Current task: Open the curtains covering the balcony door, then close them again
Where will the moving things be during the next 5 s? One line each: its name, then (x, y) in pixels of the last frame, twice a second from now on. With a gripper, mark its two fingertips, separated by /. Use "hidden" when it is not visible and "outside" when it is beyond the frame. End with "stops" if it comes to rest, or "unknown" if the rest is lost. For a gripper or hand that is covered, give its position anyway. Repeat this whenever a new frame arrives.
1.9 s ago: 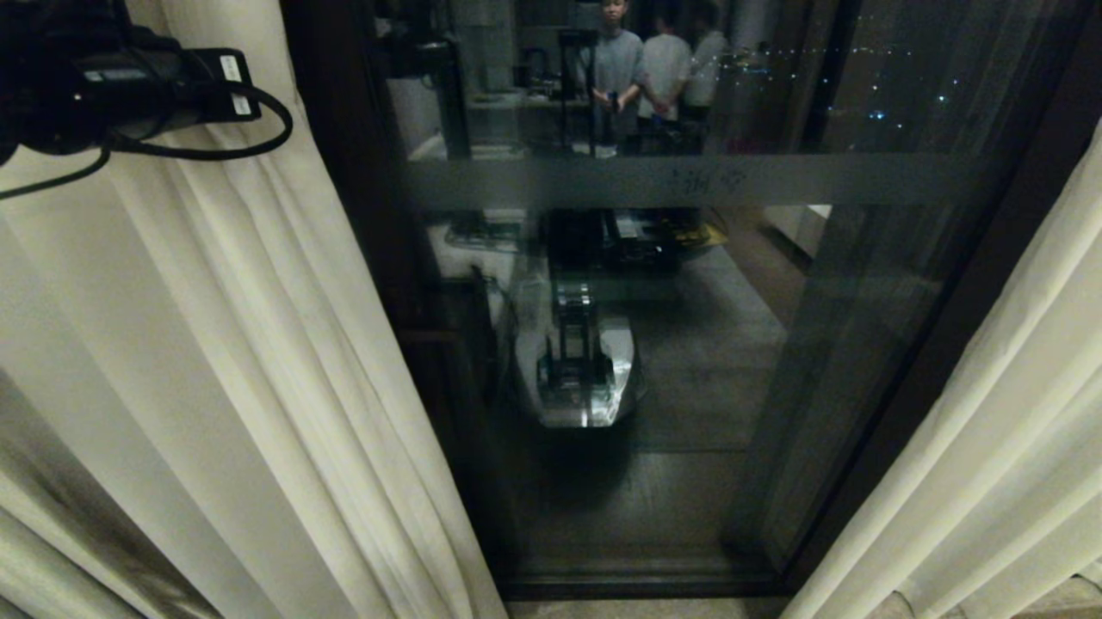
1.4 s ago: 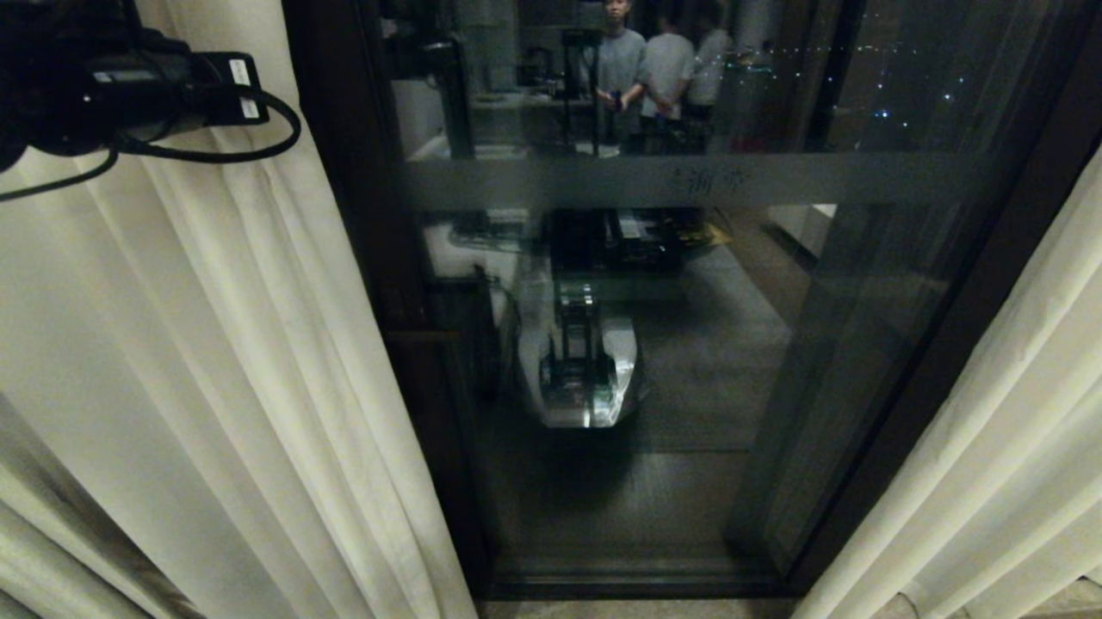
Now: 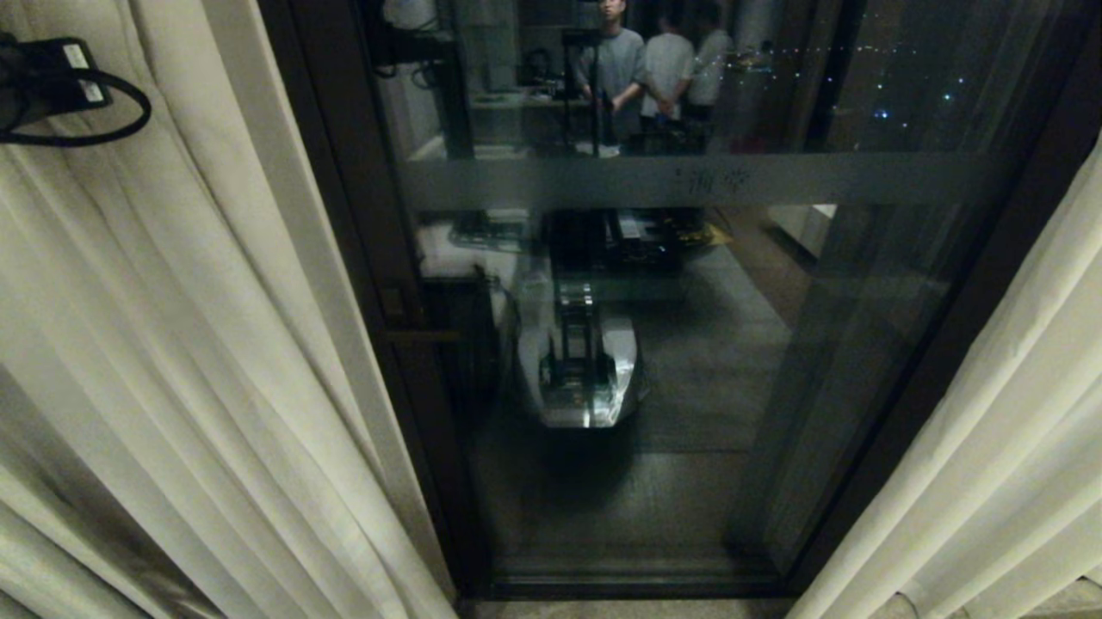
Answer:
white curtain: (170, 359) (146, 377) (135, 398) (124, 419) (116, 436) (119, 430) (117, 427) (114, 424) (112, 421) (124, 392) (134, 380)
robot's left gripper: (72, 93)/(76, 93) (21, 110)/(24, 109) outside outside outside outside outside outside outside outside outside

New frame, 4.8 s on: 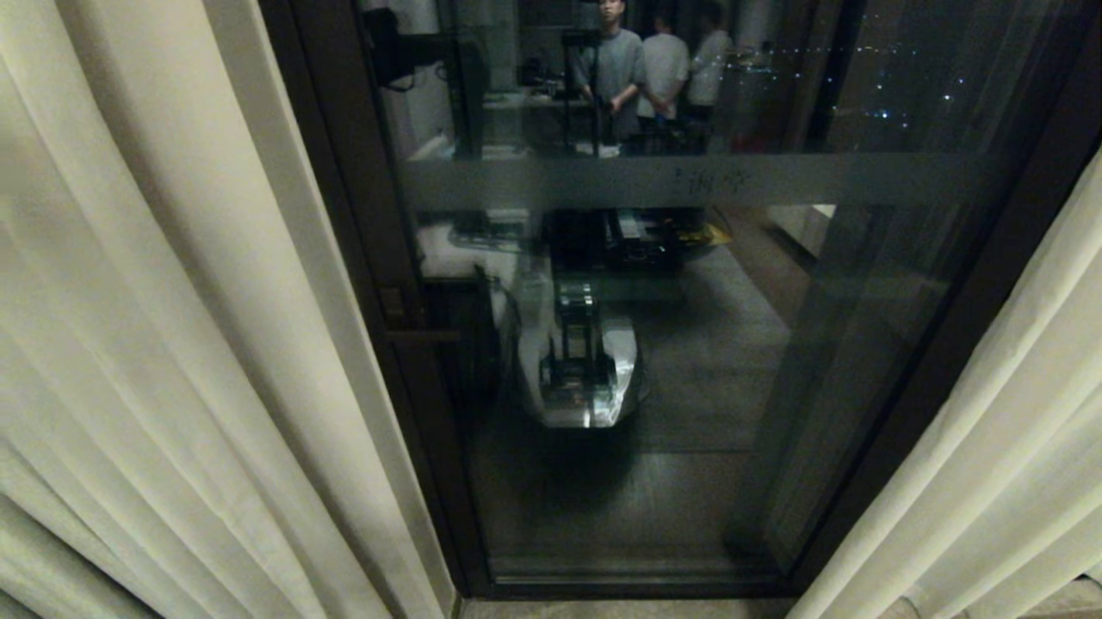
robot's left gripper: outside outside outside (52, 397)/(56, 397) (83, 531)/(87, 532) (97, 612)/(100, 612) outside outside outside outside outside

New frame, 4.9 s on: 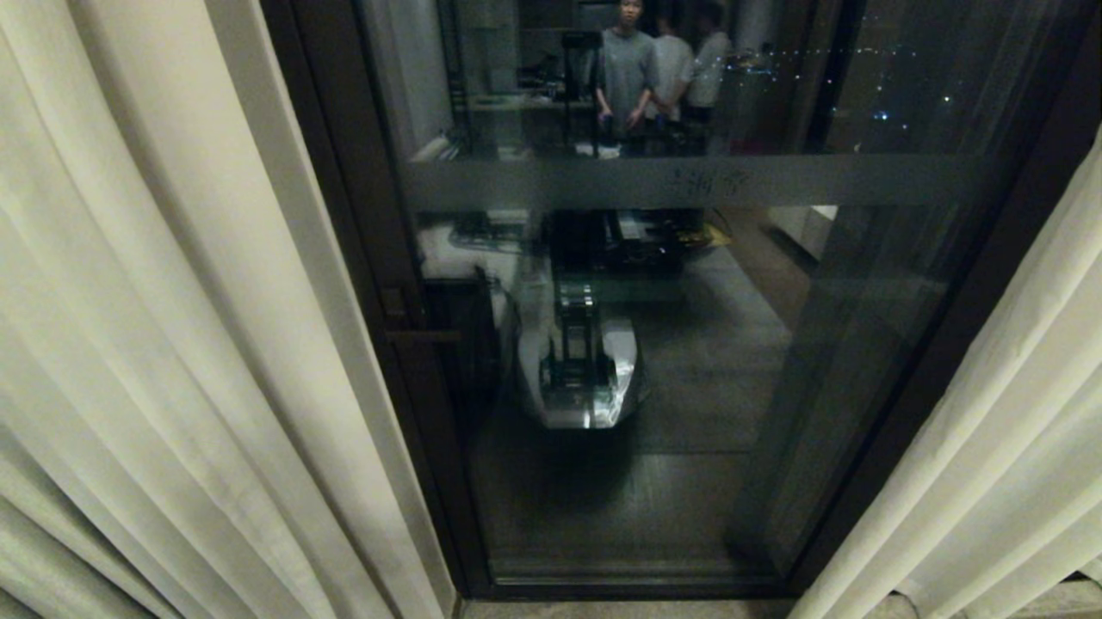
white curtain: (131, 385) (131, 385) (130, 386) (122, 399) (112, 431) (102, 466) (94, 486) stops
white curtain: (1004, 451) (1004, 451) (1003, 447) (993, 420) (973, 379) (944, 344) (919, 326) stops

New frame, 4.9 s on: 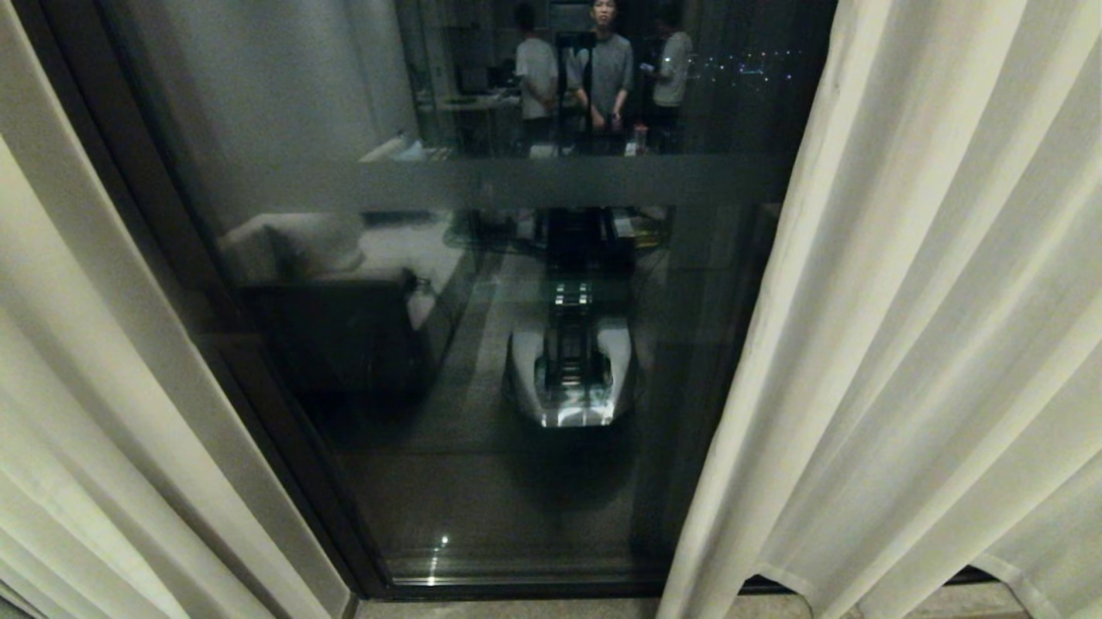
robot's right gripper: outside outside outside outside (1043, 209)/(1099, 199) (947, 156)/(1035, 143) (914, 123)/(1016, 112) (877, 93)/(976, 84) (849, 99)/(943, 91) (866, 102)/(911, 98) (908, 80)/(911, 80)

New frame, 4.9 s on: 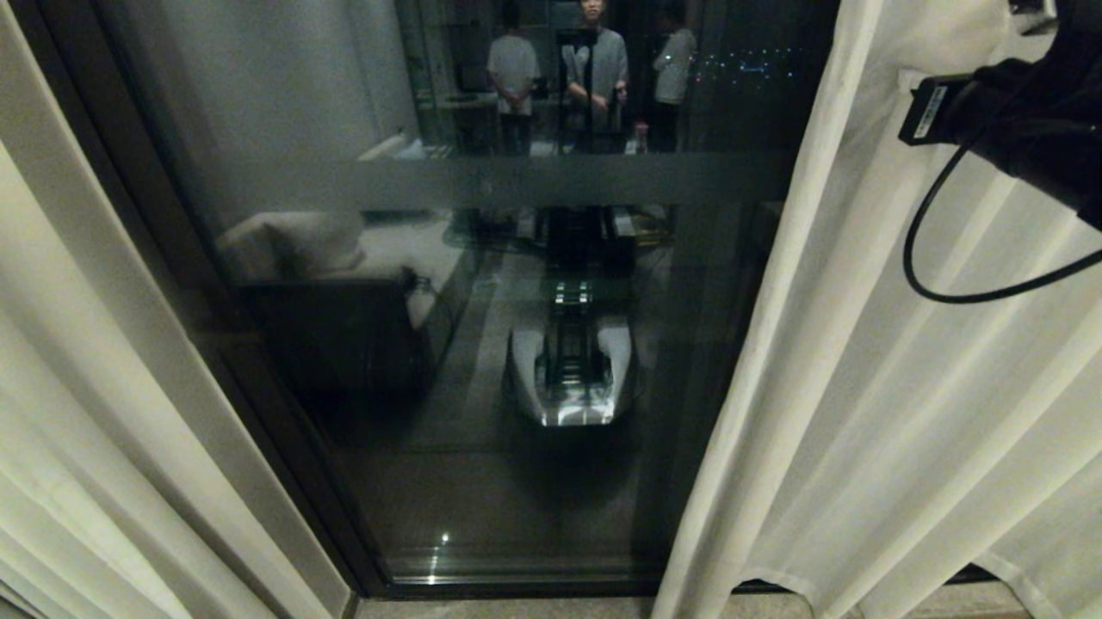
white curtain: (93, 488) (93, 488) (93, 488) (93, 488) (93, 488) (93, 489) (90, 494) (88, 499) (82, 515) (74, 533) (66, 548)
white curtain: (916, 323) (914, 322) (917, 322) (923, 325) (921, 325) (914, 324) (903, 321) (892, 317) (874, 312) (855, 307) (854, 308)
robot's right gripper: (904, 84)/(907, 84) (931, 77)/(934, 77) (940, 75)/(943, 75) (943, 85)/(945, 85) (947, 95)/(950, 95) (959, 99)/(962, 99) (959, 99)/(961, 99) (957, 102)/(960, 102) stops

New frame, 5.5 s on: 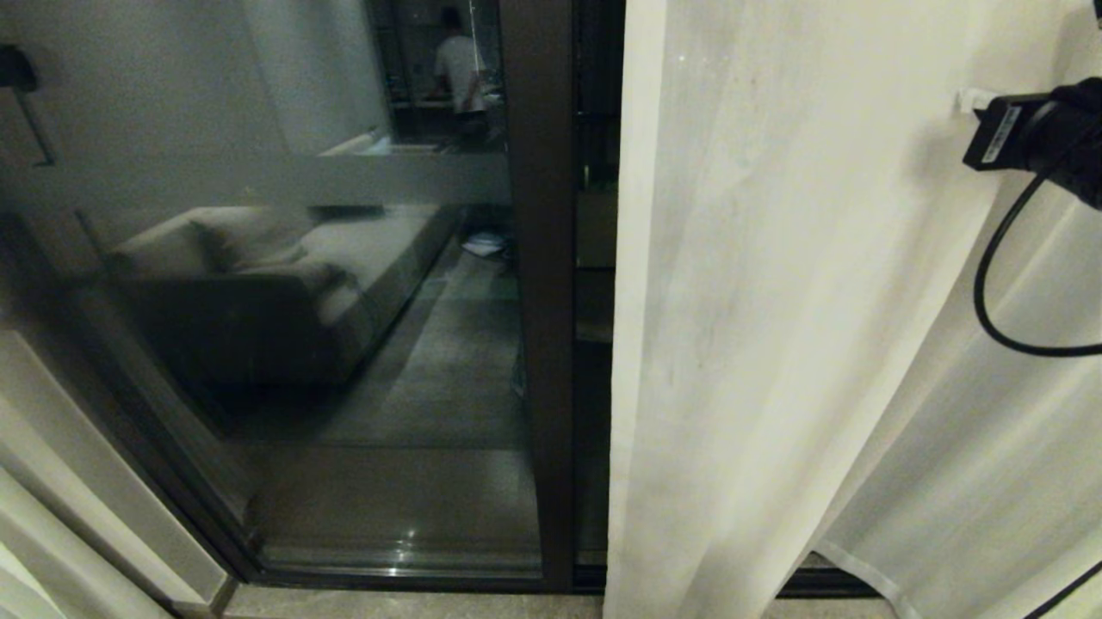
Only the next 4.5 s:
white curtain: (59, 561) (50, 570) (41, 579) (33, 588) (25, 596) (17, 604) hidden hidden hidden hidden
robot's right gripper: (963, 109)/(966, 108) (965, 111)/(968, 111) (966, 114)/(969, 114) (963, 116)/(966, 116) (965, 118)/(968, 118) (966, 118)/(968, 118) (970, 122)/(973, 122) (972, 125)/(974, 125) (980, 120)/(983, 120) (1034, 115)/(1037, 114)

